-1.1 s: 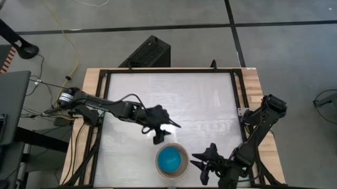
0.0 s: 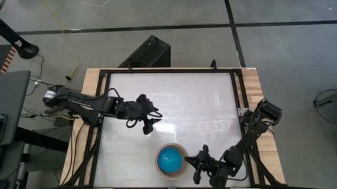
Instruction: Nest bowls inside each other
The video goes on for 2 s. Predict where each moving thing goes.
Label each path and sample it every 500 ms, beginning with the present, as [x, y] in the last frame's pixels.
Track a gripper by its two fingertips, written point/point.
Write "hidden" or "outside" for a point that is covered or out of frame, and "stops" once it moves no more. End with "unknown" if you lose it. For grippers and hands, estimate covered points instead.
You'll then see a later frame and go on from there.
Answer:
robot's left gripper: [159, 110]/[161, 119] [149, 105]/[150, 113] [139, 104]/[141, 110] [139, 103]/[141, 108] [139, 101]/[141, 105]
robot's right gripper: [184, 159]/[185, 159] [194, 139]/[194, 139] [207, 126]/[207, 125] [213, 119]/[213, 118] [215, 113]/[215, 113]

